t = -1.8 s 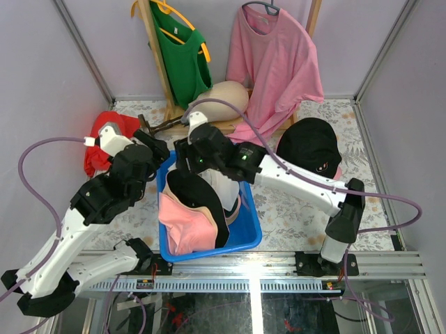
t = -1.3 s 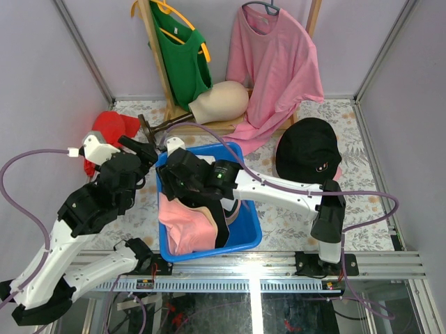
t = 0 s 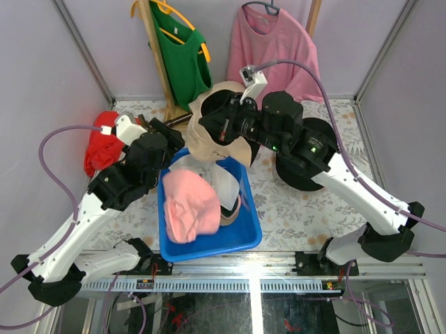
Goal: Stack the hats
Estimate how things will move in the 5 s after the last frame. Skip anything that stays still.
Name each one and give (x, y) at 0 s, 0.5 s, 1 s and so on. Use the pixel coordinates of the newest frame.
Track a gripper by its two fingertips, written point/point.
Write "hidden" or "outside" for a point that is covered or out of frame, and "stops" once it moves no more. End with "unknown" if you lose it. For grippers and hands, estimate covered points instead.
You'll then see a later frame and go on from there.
beige bucket hat: (220, 129) (219, 143) (265, 96) (259, 118) (275, 122) (285, 125) (290, 125) (296, 124) (298, 124) (299, 125) (303, 131)
pink bucket hat: (190, 205) (196, 221) stops
robot's left gripper: (164, 147)/(181, 133) (180, 142)/(195, 129) (202, 140)/(219, 130) (216, 139)/(232, 129) (235, 135)/(251, 126) (243, 131)/(259, 122) (248, 126)/(267, 116) (255, 121)/(271, 113) (272, 118)/(274, 117) (278, 105)/(278, 105) (285, 118)/(285, 118)
robot's right gripper: (200, 120)/(200, 120) (231, 98)/(231, 98) (257, 61)/(257, 61) (273, 86)/(273, 86) (306, 91)/(306, 91) (321, 113)/(321, 113) (326, 122)/(326, 122) (331, 140)/(331, 140) (333, 148)/(333, 148) (337, 145)/(337, 145) (346, 149)/(346, 149)

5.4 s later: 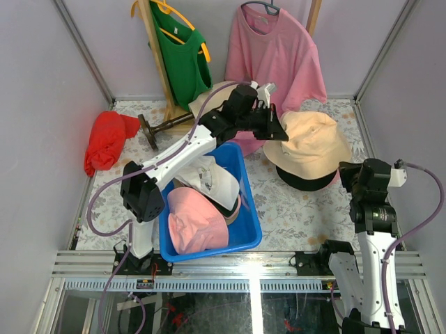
robot's left gripper: (289, 138)/(289, 138) (296, 151)/(296, 151) (296, 158)/(299, 158) (288, 151)/(297, 152) (277, 136)/(288, 135) (286, 138)/(294, 137) (292, 136)/(296, 135) (276, 131)/(286, 127) (268, 126)/(279, 120) (272, 130)/(280, 124) (273, 135)/(281, 129)
robot's right gripper: (343, 163)/(343, 163) (344, 169)/(345, 170) (345, 157)/(349, 173) (353, 139)/(358, 156) (343, 129)/(349, 146) (335, 134)/(342, 149) (334, 139)/(334, 141) (331, 144)/(332, 145) (331, 146)/(331, 147) (334, 137)/(334, 138) (333, 137)/(334, 138)

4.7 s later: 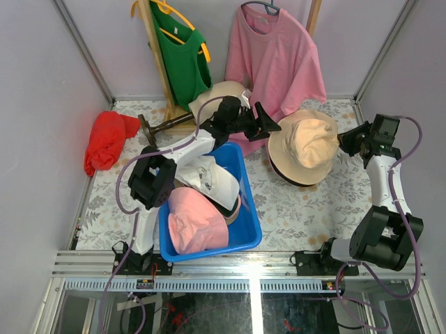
robot's left gripper: (272, 134)/(281, 127) (279, 131)/(280, 130) (277, 136)/(277, 136) (275, 134)/(275, 134) (276, 134)/(276, 134) (276, 134)/(276, 134) (271, 137)/(271, 137) (274, 144)/(274, 144) (271, 148)/(272, 147) (259, 145)/(269, 142) (247, 129)/(259, 125)
robot's right gripper: (334, 137)/(334, 138) (334, 137)/(334, 138) (338, 126)/(342, 135) (340, 126)/(347, 142) (331, 125)/(335, 137) (332, 134)/(332, 134) (333, 139)/(333, 139) (332, 145)/(332, 145) (334, 142)/(335, 144) (344, 133)/(349, 144) (347, 112)/(354, 123)

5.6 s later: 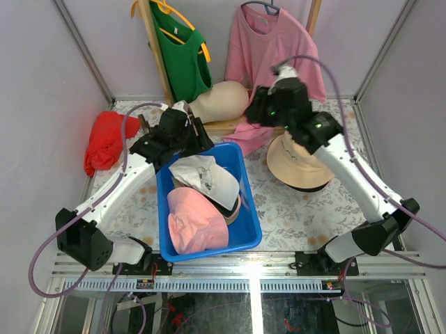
pink bucket hat: (196, 221) (196, 221) (196, 221) (195, 219) (191, 210) (186, 190) (226, 160) (273, 132) (290, 130) (298, 136) (304, 140)
robot's left gripper: (201, 148)/(214, 144) (185, 154)/(198, 148) (180, 155)/(193, 149) (180, 156)/(193, 149) (182, 153)/(195, 146) (186, 144)/(198, 136) (200, 134)/(212, 127) (225, 136)/(238, 130) (244, 135)/(257, 129) (254, 128)/(268, 123) (271, 131)/(284, 127)
robot's right gripper: (245, 112)/(257, 113) (205, 170)/(216, 165) (200, 198)/(210, 192) (200, 201)/(200, 201) (184, 190)/(184, 190) (190, 167)/(190, 167) (261, 93)/(261, 93) (312, 111)/(312, 111) (318, 122)/(318, 122) (327, 133)/(327, 133) (334, 144)/(334, 144)

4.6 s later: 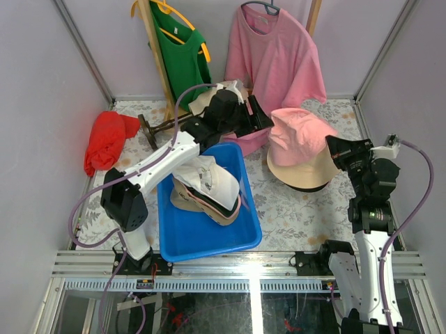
pink bucket hat: (300, 136) (304, 141) (307, 144) (309, 147) stops
robot's left gripper: (261, 128)/(274, 124) (272, 130)/(285, 127) (287, 134)/(290, 134) (292, 136)/(292, 136) (302, 132)/(302, 132) (283, 127)/(293, 127) (269, 123)/(280, 120) (272, 129)/(281, 124) (273, 135)/(281, 129) (276, 138)/(283, 131) (277, 136)/(284, 130)
robot's right gripper: (329, 136)/(329, 136) (335, 146)/(335, 146) (340, 152)/(340, 152) (342, 162)/(342, 162) (342, 165)/(343, 166) (346, 151)/(350, 160) (351, 147)/(355, 158) (345, 138)/(349, 151) (336, 132)/(341, 146) (331, 135)/(335, 147) (333, 138)/(334, 142)

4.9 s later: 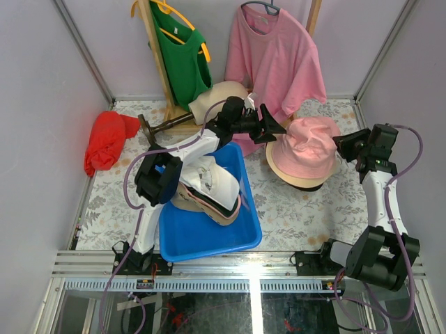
robot's left gripper: (277, 136)/(285, 130) (278, 136)/(286, 129) (277, 138)/(285, 130) (283, 134)/(283, 133) (279, 135)/(279, 135) (277, 138)/(277, 138) (278, 134)/(278, 134) (280, 134)/(280, 134) (277, 135)/(277, 135) (272, 145)/(272, 145) (272, 154)/(272, 154)
robot's right gripper: (333, 139)/(334, 142) (333, 137)/(336, 144) (333, 136)/(336, 145) (333, 136)/(336, 144) (336, 136)/(339, 145) (337, 134)/(341, 144) (336, 125)/(341, 138) (332, 134)/(332, 134) (333, 137)/(333, 137) (329, 145)/(329, 145) (326, 139)/(326, 141)

